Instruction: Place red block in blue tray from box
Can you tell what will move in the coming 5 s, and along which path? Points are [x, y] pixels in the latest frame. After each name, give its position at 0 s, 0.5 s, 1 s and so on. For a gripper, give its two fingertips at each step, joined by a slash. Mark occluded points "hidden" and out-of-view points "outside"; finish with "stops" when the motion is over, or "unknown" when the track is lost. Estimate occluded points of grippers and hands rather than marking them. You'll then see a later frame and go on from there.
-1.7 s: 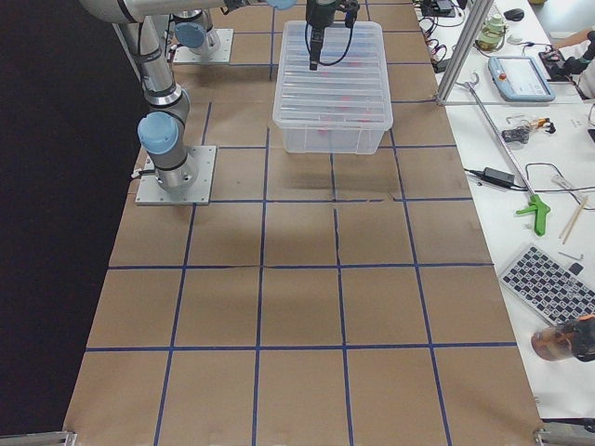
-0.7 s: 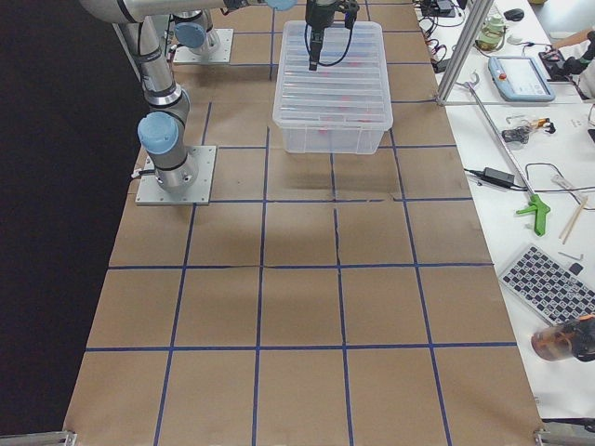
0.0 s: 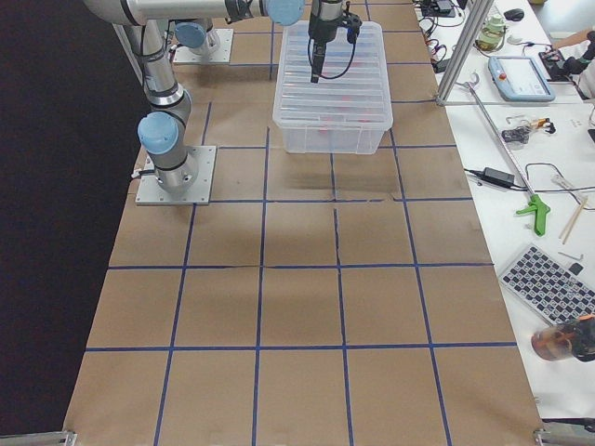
clear plastic box lid: [333, 73] [333, 73] [333, 73] [333, 74] [334, 77] [334, 79] [334, 84] [334, 90] [334, 96] [333, 101] [333, 106]
robot's right gripper: [315, 62]/[313, 80] [319, 86]/[318, 106] [320, 106]/[319, 125] [318, 118]/[317, 138] [317, 123]/[316, 143] [318, 130]/[318, 150] [319, 136]/[321, 157] [317, 144]/[320, 164] [317, 153]/[320, 174] [317, 161]/[320, 183] [317, 166]/[321, 188]

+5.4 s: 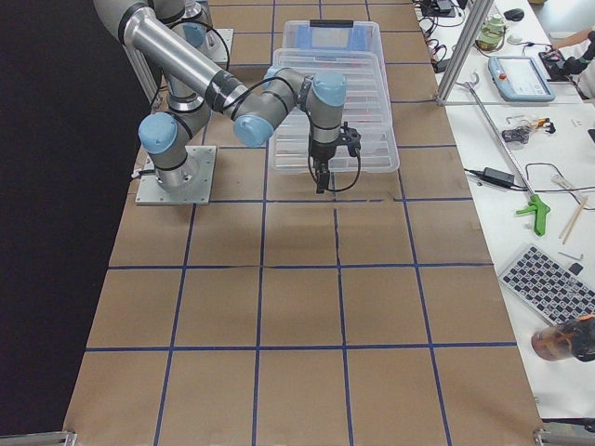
robot's left gripper: outside outside outside [334, 17]/[313, 20] [336, 38]/[315, 40] [336, 56]/[316, 56] [332, 65]/[313, 65] [330, 69]/[314, 70] [328, 69]/[321, 69] [331, 52]/[324, 53] [331, 25]/[323, 26]
robot's right gripper: [316, 171]/[320, 193] [314, 177]/[316, 200] [313, 179]/[314, 202] [311, 183]/[311, 206] [311, 182]/[310, 206] [309, 181]/[307, 204] [305, 179]/[303, 202] [307, 174]/[306, 197] [316, 160]/[314, 183] [324, 109]/[321, 131] [322, 68]/[318, 88]

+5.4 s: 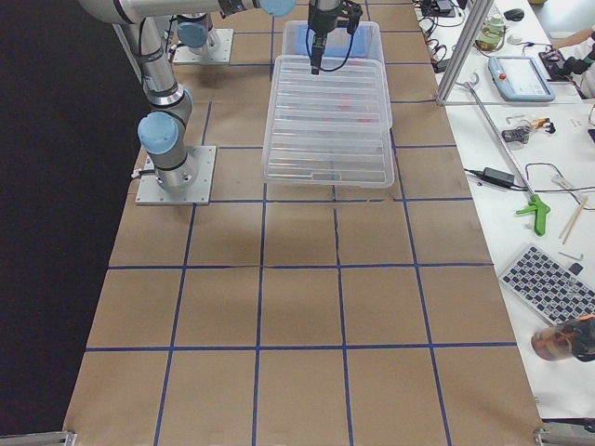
robot's left gripper: [334, 9]/[326, 10] [335, 8]/[328, 9] [333, 23]/[326, 24] [332, 29]/[325, 29] [331, 32]/[324, 32] [333, 34]/[323, 35] [336, 20]/[318, 22] [333, 0]/[314, 3] outside outside outside
robot's right gripper: [319, 56]/[315, 75] [319, 54]/[315, 73] [322, 62]/[319, 81] [331, 98]/[332, 121] [334, 147]/[336, 173] [325, 186]/[325, 213] [314, 203]/[311, 229] [308, 197]/[305, 223] [305, 190]/[301, 216] [305, 186]/[301, 212] [305, 178]/[299, 204]

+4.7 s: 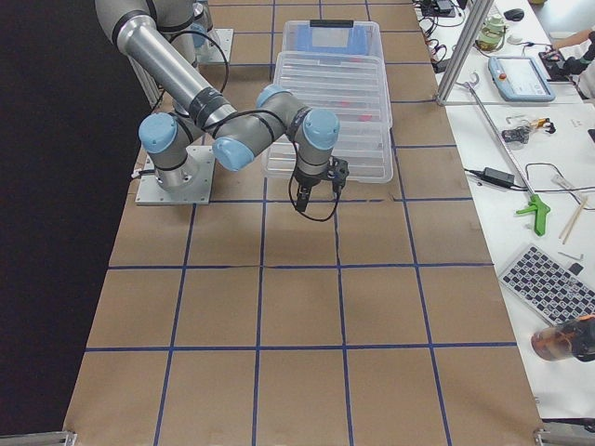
clear plastic box lid: [329, 115] [330, 111] [331, 102] [332, 97] [333, 92] [333, 87] [333, 85] [333, 85] [333, 85] [333, 81] [334, 76]
robot's right gripper: [304, 183]/[299, 209] [305, 176]/[299, 201] [307, 168]/[301, 193] [310, 160]/[306, 185] [312, 152]/[309, 176] [313, 145]/[309, 168] [314, 138]/[310, 161] [315, 132]/[311, 154] [315, 122]/[312, 145] [313, 115]/[311, 138] [313, 108]/[311, 131]

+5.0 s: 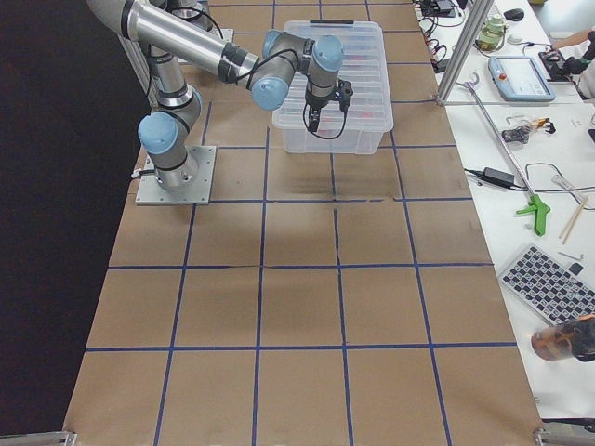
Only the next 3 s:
robot's right gripper: [313, 107]/[311, 131] [312, 102]/[310, 125] [315, 102]/[314, 125] [326, 90]/[326, 113] [325, 61]/[324, 82] [325, 49]/[324, 68] [325, 52]/[324, 70]

